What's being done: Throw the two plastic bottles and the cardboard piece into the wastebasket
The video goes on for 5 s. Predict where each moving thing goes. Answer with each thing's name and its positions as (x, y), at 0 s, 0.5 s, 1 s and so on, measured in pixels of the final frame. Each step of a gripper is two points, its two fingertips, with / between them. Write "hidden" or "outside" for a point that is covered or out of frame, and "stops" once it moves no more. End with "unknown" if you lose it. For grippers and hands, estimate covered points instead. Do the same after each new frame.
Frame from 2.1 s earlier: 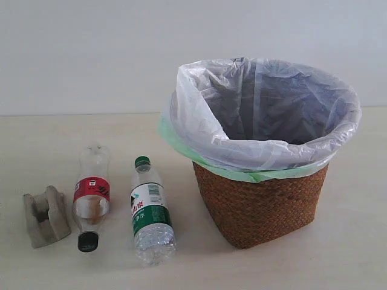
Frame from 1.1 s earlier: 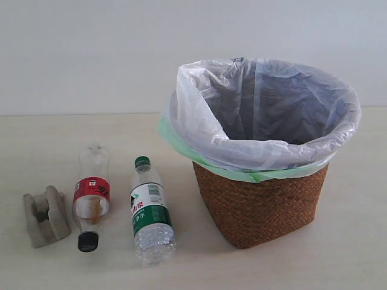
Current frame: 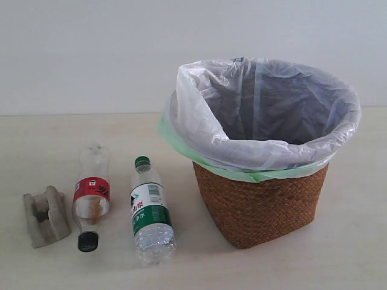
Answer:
grey moulded cardboard piece: (47, 217) (47, 217) (48, 218) (49, 218) (49, 219) (46, 220) (42, 221) (36, 216) (29, 199) hidden hidden
robot's left gripper: outside (15, 148)/(18, 147) (23, 205)/(68, 181) (21, 224)/(67, 199) (10, 224)/(57, 201) (15, 236)/(61, 213) (16, 237)/(60, 216) (26, 228)/(49, 218) (10, 192)/(33, 184) outside (28, 148)/(49, 140)

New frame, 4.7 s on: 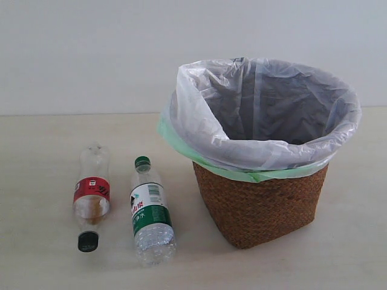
red-label cola bottle: (92, 195) (92, 195) (92, 195) (92, 195) (92, 195) (92, 195) (92, 195) (92, 195) (92, 195) (92, 196) (79, 196)
robot's left gripper: outside (152, 14)/outside (140, 30)/outside (59, 104)/(115, 104) (46, 184)/(107, 179) (53, 206)/(112, 199) (67, 194)/(122, 184) (67, 195)/(123, 185) (67, 205)/(121, 196) (71, 204)/(116, 197) (80, 203)/(114, 197)

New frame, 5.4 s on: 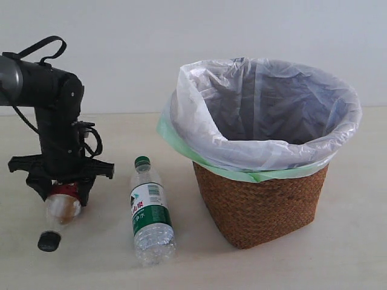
red-label cola bottle: (65, 196) (40, 101) (14, 89) hidden (229, 48) (280, 126) (276, 147) stops
robot's left gripper: (50, 200)/(84, 202) (23, 119)/(60, 119) outside/(1, 118) outside/(32, 104) outside (51, 68)/(106, 76) (46, 133)/(103, 138) (32, 179)/(93, 179) (64, 174)/(121, 164) (113, 215)/(164, 196) (120, 238)/(171, 216)

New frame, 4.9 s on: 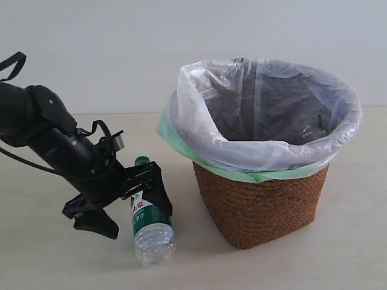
red-label cola bottle: (276, 147) (276, 147) (276, 147) (276, 147) (276, 147) (276, 147) (276, 147) (276, 147) (276, 147) (277, 142) (276, 136)
green-label water bottle: (151, 213) (151, 213) (150, 212) (148, 212) (80, 154) (11, 95) hidden hidden (49, 135) (166, 74) (229, 123)
robot's left gripper: (120, 234)/(171, 213) (124, 235)/(173, 211) (134, 230)/(163, 216) (134, 228)/(163, 215) (113, 201)/(143, 195) outside/(27, 121) outside outside outside outside (70, 84)/(120, 83)

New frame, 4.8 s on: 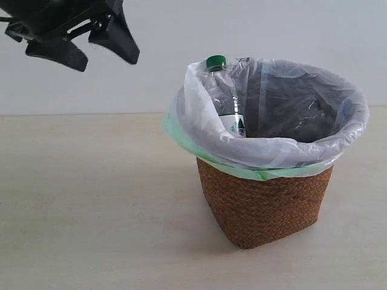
robot's left gripper: (88, 64)/(137, 56) (86, 114)/(96, 114) (72, 123)/(75, 124) (10, 149)/(13, 149) (10, 208)/(13, 207) outside outside outside outside outside outside

